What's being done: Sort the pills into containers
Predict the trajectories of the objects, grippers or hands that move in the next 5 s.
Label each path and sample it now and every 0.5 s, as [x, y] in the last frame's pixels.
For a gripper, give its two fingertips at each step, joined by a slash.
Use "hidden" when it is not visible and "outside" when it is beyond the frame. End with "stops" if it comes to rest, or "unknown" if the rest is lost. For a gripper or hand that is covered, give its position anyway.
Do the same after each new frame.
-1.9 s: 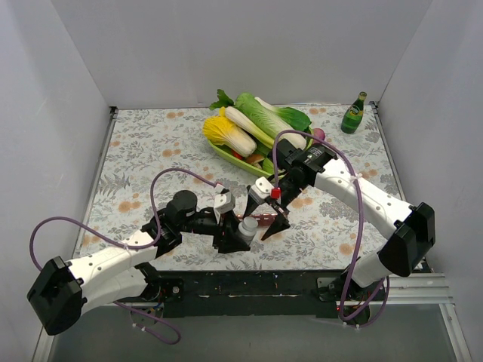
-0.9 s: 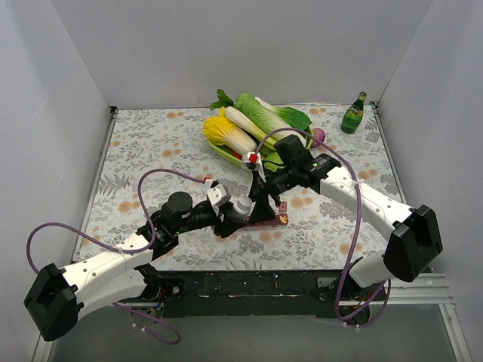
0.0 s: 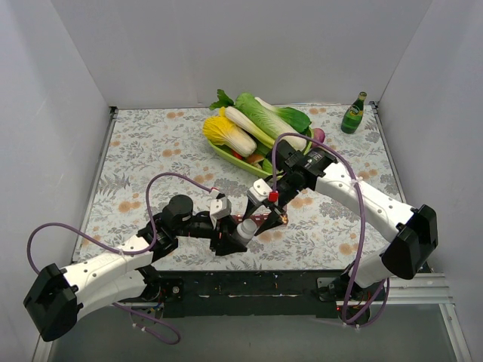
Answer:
white pill bottle: [244, 232] [241, 227] [241, 218] [244, 221] [246, 226] [247, 227] [247, 227] [245, 218] [246, 225] [247, 231] [247, 230]
robot's left gripper: [247, 234]/[247, 247] [244, 229]/[247, 242] [243, 218]/[248, 230] [246, 223]/[249, 237] [250, 228]/[251, 241] [251, 230]/[252, 243] [250, 230]/[252, 243] [246, 216]/[252, 226] [248, 228]/[250, 241] [247, 236]/[248, 249] [249, 232]/[250, 245]
robot's right gripper: [254, 236]/[242, 222] [247, 229]/[242, 218] [245, 231]/[242, 210] [256, 232]/[242, 207] [263, 234]/[247, 207] [258, 234]/[244, 214] [251, 230]/[244, 219] [246, 211]/[248, 202] [256, 209]/[248, 183] [262, 239]/[247, 217] [256, 236]/[246, 219]

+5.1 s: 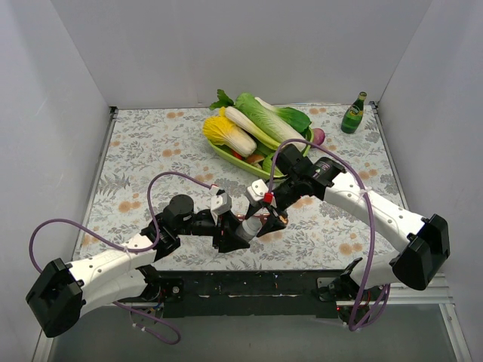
white pill bottle: [248, 229] [249, 226] [251, 225] [324, 202] [376, 184] stops
robot's left gripper: [249, 232]/[250, 244] [250, 228]/[251, 241] [247, 219]/[253, 241] [222, 202]/[238, 225] [221, 205]/[237, 228] [224, 207]/[239, 231] [230, 211]/[241, 237] [234, 219]/[240, 244] [244, 210]/[248, 235] [247, 215]/[249, 228] [246, 218]/[247, 228]
robot's right gripper: [256, 236]/[245, 219] [255, 240]/[243, 219] [254, 234]/[247, 220] [320, 191]/[327, 180] [372, 186]/[383, 181] [368, 188]/[386, 180] [347, 171]/[360, 153] [297, 212]/[294, 189] [292, 214]/[288, 191] [292, 216]/[288, 194] [288, 218]/[285, 198]

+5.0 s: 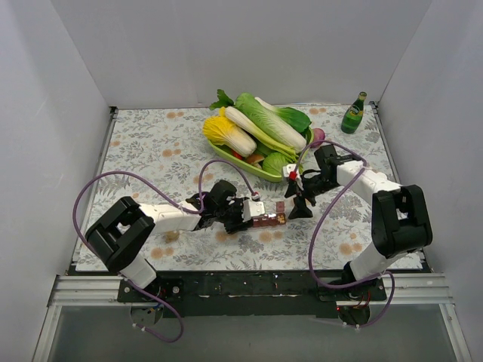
robot's right gripper: [288, 217]/[285, 197] [282, 220]/[279, 202] [284, 225]/[280, 211] [285, 235]/[283, 226] [276, 203]/[276, 203] [283, 216]/[283, 216] [280, 216]/[280, 216] [280, 212]/[280, 212] [285, 226]/[285, 226] [284, 214]/[284, 214] [286, 206]/[286, 206]

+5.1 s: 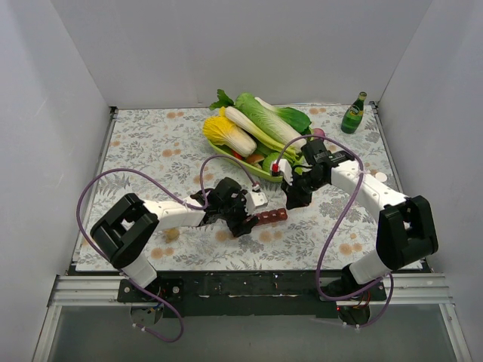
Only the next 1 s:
robot's left gripper: [244, 215]/[250, 231] [240, 197]/[253, 220] [209, 166]/[233, 180]
robot's right gripper: [286, 208]/[287, 207] [305, 190]/[315, 170] [341, 139]/[371, 129]

